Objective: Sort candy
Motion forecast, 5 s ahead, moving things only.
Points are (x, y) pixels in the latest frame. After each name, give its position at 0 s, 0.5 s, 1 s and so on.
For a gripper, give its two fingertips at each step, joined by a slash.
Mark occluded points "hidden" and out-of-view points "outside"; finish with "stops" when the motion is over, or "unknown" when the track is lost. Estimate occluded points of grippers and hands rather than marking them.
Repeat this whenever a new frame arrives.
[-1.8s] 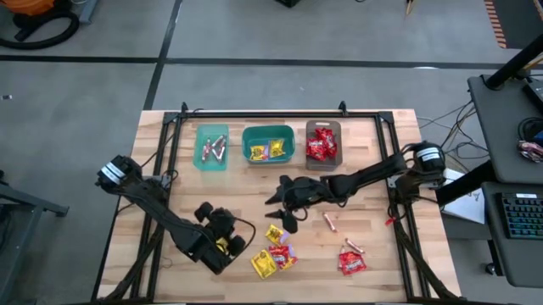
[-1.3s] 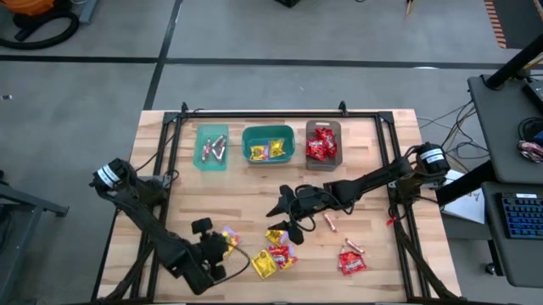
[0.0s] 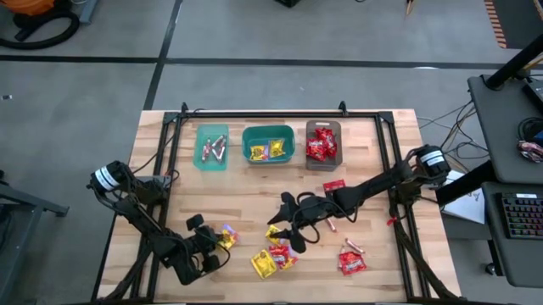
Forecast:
yellow candy packet: (227, 236) (234, 233) (239, 230) (243, 222) (254, 190) (264, 139) (271, 148) stops
robot's left gripper: (222, 237)/(222, 238) (231, 232)/(231, 232) (235, 231)/(235, 231) (235, 231)/(236, 232) (230, 226)/(232, 231) (225, 217)/(227, 221) (226, 219)/(228, 223) (209, 252)/(209, 260) (204, 254)/(202, 262) (217, 243)/(217, 244) (213, 152)/(213, 152)
robot's right gripper: (270, 236)/(268, 225) (254, 232)/(255, 221) (241, 234)/(242, 224) (242, 229)/(242, 229) (263, 179)/(263, 179) (267, 135)/(267, 135) (266, 139)/(270, 134) (267, 168)/(269, 161) (275, 204)/(276, 195) (291, 230)/(290, 221) (290, 223)/(290, 214)

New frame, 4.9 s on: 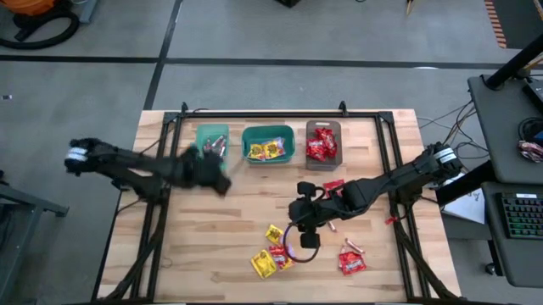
red candy packet: (335, 190) (335, 190) (335, 190) hidden (335, 190) hidden hidden hidden hidden (272, 208) (271, 208)
robot's left gripper: (217, 162)/(218, 163) (203, 145)/(208, 149) (228, 160)/(232, 168) (244, 180)/(247, 190) (245, 179)/(248, 189) (248, 181)/(251, 191) (252, 184)/(255, 194) (252, 185)/(256, 195) (256, 194)/(257, 195) (257, 211)/(257, 211) (262, 215)/(262, 215)
robot's right gripper: (290, 224)/(290, 215) (294, 222)/(294, 213) (324, 217)/(328, 210) (330, 199)/(337, 193) (325, 194)/(333, 187) (327, 192)/(330, 190) (323, 194)/(323, 194) (323, 190)/(323, 190) (301, 197)/(301, 197) (289, 204)/(289, 204) (287, 199)/(290, 196)

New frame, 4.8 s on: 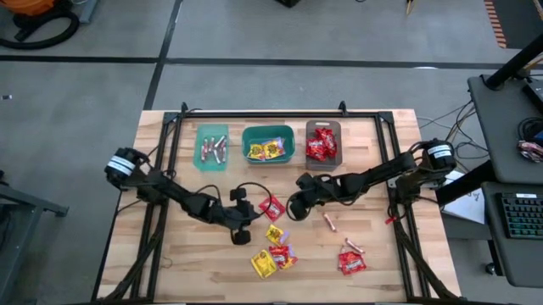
red candy packet: (271, 208) (271, 208) (270, 208) (268, 211) (267, 209) (282, 192) (301, 164) (316, 146) (316, 151) stops
robot's left gripper: (259, 216)/(259, 216) (262, 213)/(262, 213) (263, 213)/(263, 213) (263, 212)/(263, 212) (260, 212)/(260, 212) (250, 203)/(250, 203) (251, 201)/(251, 201) (255, 206)/(255, 206) (264, 225)/(264, 234) (266, 227)/(266, 237) (263, 225)/(261, 235)
robot's right gripper: (290, 199)/(291, 198) (283, 204)/(288, 198) (270, 212)/(275, 205) (262, 218)/(266, 211) (263, 213)/(263, 213) (282, 193)/(282, 193) (322, 144)/(322, 144) (311, 151)/(316, 147) (305, 192)/(309, 186) (322, 221)/(328, 215) (323, 224)/(324, 223)

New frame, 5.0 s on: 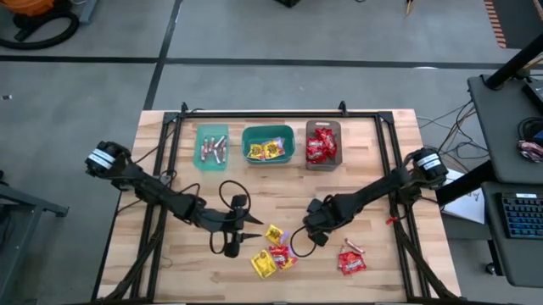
pink candy roll: hidden (284, 229) (264, 228) (262, 226) (261, 225) hidden hidden (215, 154) stops
robot's left gripper: (263, 225)/(261, 235) (265, 231)/(263, 241) (267, 229)/(266, 240) (269, 231)/(269, 233) (257, 210)/(257, 211) (210, 149)/(211, 150) (207, 148)/(213, 152) (232, 186)/(235, 192) (232, 214)/(233, 222) stops
robot's right gripper: (323, 224)/(324, 223) (285, 229)/(285, 229) (264, 228)/(264, 228) (261, 226)/(261, 226) (265, 214)/(266, 206) (275, 204)/(279, 195) (277, 211)/(280, 202) (301, 248)/(305, 242) (349, 247)/(354, 242) (349, 247)/(353, 242) (342, 233)/(342, 233)

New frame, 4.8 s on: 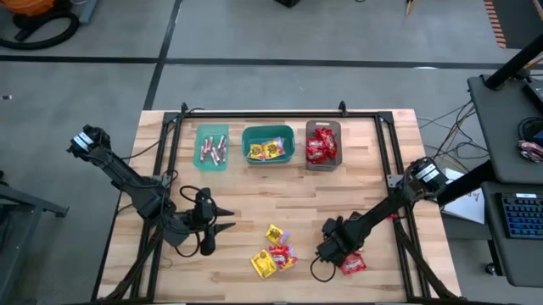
pink candy roll: hidden (305, 219) (286, 224) (269, 226) (264, 222) (264, 211) (264, 201) hidden hidden (217, 141) (217, 141)
robot's left gripper: (234, 215)/(235, 223) (242, 221)/(243, 230) (262, 223)/(263, 235) (275, 223)/(275, 233) (276, 225)/(276, 225) (276, 214)/(276, 214) (252, 181)/(252, 181) (211, 139)/(212, 140) (212, 143)/(219, 149) (236, 178)/(240, 188) (238, 192)/(241, 204)
robot's right gripper: (344, 242)/(347, 238) (321, 220)/(321, 220) (286, 225)/(286, 225) (270, 229)/(270, 229) (267, 219)/(266, 219) (264, 206)/(264, 205) (266, 187)/(266, 180) (266, 191)/(267, 185) (276, 208)/(278, 203) (304, 242)/(308, 239) (342, 247)/(348, 244)

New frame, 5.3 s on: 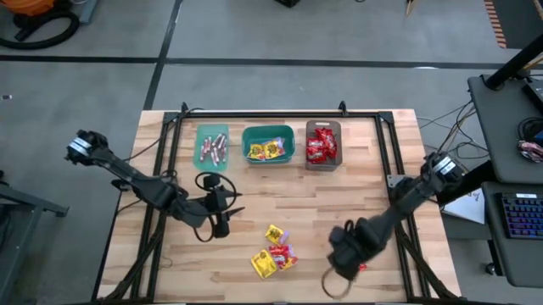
red candy packet: (352, 263) hidden hidden hidden (327, 247) stops
robot's left gripper: (241, 196)/(244, 207) (246, 199)/(248, 210) (247, 199)/(249, 210) (247, 198)/(249, 210) (250, 201)/(252, 213) (252, 204)/(254, 215) (254, 204)/(255, 215) (255, 207)/(256, 219) (256, 218)/(257, 230) (261, 222)/(262, 234) (261, 222)/(262, 234)
robot's right gripper: (351, 257)/(354, 251) (356, 269)/(357, 262) (354, 264)/(355, 260) (344, 252)/(344, 252) (318, 233)/(318, 233) (303, 232)/(303, 232) (307, 228)/(307, 227) (300, 223)/(300, 223) (320, 241)/(320, 241) (330, 246)/(330, 243) (331, 251)/(334, 240)

